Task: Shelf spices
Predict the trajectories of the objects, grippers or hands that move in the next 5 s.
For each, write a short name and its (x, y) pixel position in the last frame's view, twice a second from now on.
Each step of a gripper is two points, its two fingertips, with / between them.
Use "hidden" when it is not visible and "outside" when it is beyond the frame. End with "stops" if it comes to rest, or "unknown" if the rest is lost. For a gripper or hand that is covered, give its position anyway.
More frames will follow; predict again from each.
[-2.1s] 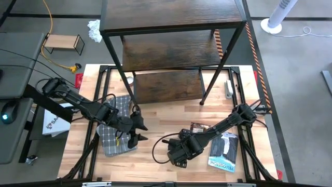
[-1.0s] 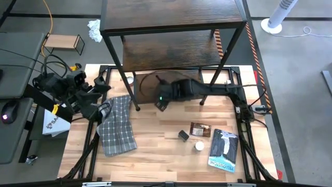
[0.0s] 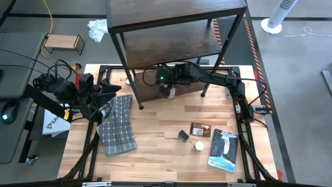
spice jar with tan lid: (171, 90) (170, 90) (170, 89) (169, 88) (168, 87) (167, 87) (162, 88) (152, 90) (148, 91) stops
robot's left gripper: (121, 88)/(116, 94) (123, 89)/(119, 96) (123, 90)/(119, 96) (124, 89)/(119, 96) (123, 87)/(119, 93) (123, 87)/(119, 92) (123, 86)/(119, 92) (124, 87)/(119, 92) (127, 96)/(122, 102) (134, 100)/(131, 107) (134, 100)/(131, 107)
robot's right gripper: (162, 88)/(170, 77) (162, 91)/(167, 79) (188, 92)/(188, 92) (180, 94)/(180, 94) (171, 90)/(171, 90) (171, 89)/(171, 89) (173, 85)/(173, 85) (154, 84)/(154, 84) (165, 103)/(165, 103) (191, 132)/(192, 130) (193, 144)/(199, 134)

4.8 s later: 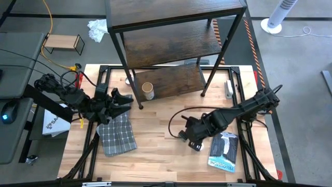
spice bottle with white cap: (199, 147) hidden hidden hidden (168, 102) (172, 85) (177, 82) hidden hidden (176, 82) (169, 81)
robot's left gripper: (134, 100)/(131, 107) (134, 101)/(131, 107) (134, 100)/(131, 107) (134, 98)/(132, 105) stops
robot's right gripper: (192, 140)/(196, 132) (194, 152)/(201, 141) (195, 154)/(201, 143) (200, 146)/(203, 140) (172, 106)/(177, 100) (174, 85)/(178, 81) (176, 84)/(181, 80) (174, 82)/(180, 77) (179, 89)/(183, 83) (188, 85)/(188, 85) (173, 85)/(173, 85)

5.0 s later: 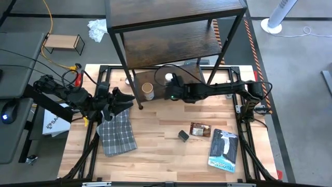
spice bottle with white cap: (169, 81) (167, 81) (166, 81) (158, 87) stops
small black spice tin: (183, 136) (183, 136) (183, 136) (183, 136) (183, 136) (183, 136) (183, 136) (181, 134) (180, 133) (172, 109) (173, 87)
robot's right gripper: (173, 85)/(173, 85) (176, 86)/(176, 86) (169, 71)/(169, 71) (161, 82)/(161, 82) (169, 83)/(169, 83) (196, 122)/(196, 122) (187, 138)/(189, 134) (181, 140)/(184, 131) (182, 140)/(186, 132) (174, 110)/(176, 107) (174, 85)/(176, 83)

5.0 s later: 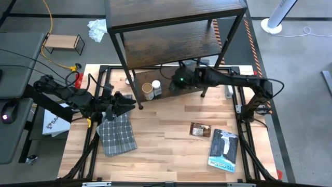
small black spice tin: (173, 87) (174, 86) (174, 86) (174, 86) (173, 86) (171, 88) (168, 88) (164, 88) stops
robot's right gripper: (174, 85)/(176, 83) (173, 83)/(179, 79) (179, 78)/(182, 76) (184, 79)/(184, 79) (179, 85)/(179, 85) (171, 89)/(171, 89) (172, 89)/(172, 89) (167, 87)/(167, 87) (185, 102)/(185, 102) (203, 131)/(208, 128) (203, 129)/(210, 126)

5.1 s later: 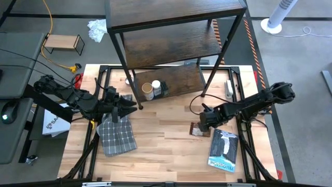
brown spice packet: (200, 130) (199, 130) (187, 124) (172, 116) (160, 110) (157, 111) (155, 112) (152, 118) (159, 123) (167, 122) (169, 118)
robot's left gripper: (137, 103)/(138, 108) (137, 102)/(138, 107) (135, 113)/(133, 119) (142, 117)/(143, 120) (150, 111)/(151, 112) (150, 111)/(152, 113) (152, 111)/(152, 111) (149, 119)/(149, 119) (155, 123)/(155, 123) (167, 122)/(167, 122) (167, 117)/(167, 117)
robot's right gripper: (203, 129)/(211, 126) (202, 128)/(206, 128) (193, 128)/(194, 128) (175, 108)/(176, 108) (162, 106)/(163, 106) (161, 107)/(161, 107) (160, 107)/(161, 107) (169, 106)/(172, 104) (169, 119)/(170, 114) (170, 121)/(171, 116) (171, 121)/(171, 116)

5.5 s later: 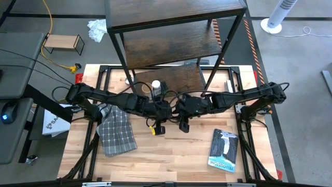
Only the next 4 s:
brown spice packet: (172, 115) (173, 112) (177, 105) (174, 89) (173, 87) stops
robot's left gripper: (170, 117)/(170, 117) (165, 114)/(165, 114) (147, 105)/(149, 109) (143, 108)/(146, 112) (143, 108)/(146, 112) (143, 108)/(146, 112) (131, 103)/(134, 107) (130, 101)/(133, 104) (129, 100)/(132, 103)
robot's right gripper: (171, 118)/(171, 114) (173, 113)/(173, 113) (179, 98)/(179, 98) (177, 83)/(177, 83) (174, 82)/(174, 82) (173, 83)/(174, 82) (181, 91)/(184, 89) (219, 94)/(219, 94) (233, 75)/(233, 75)

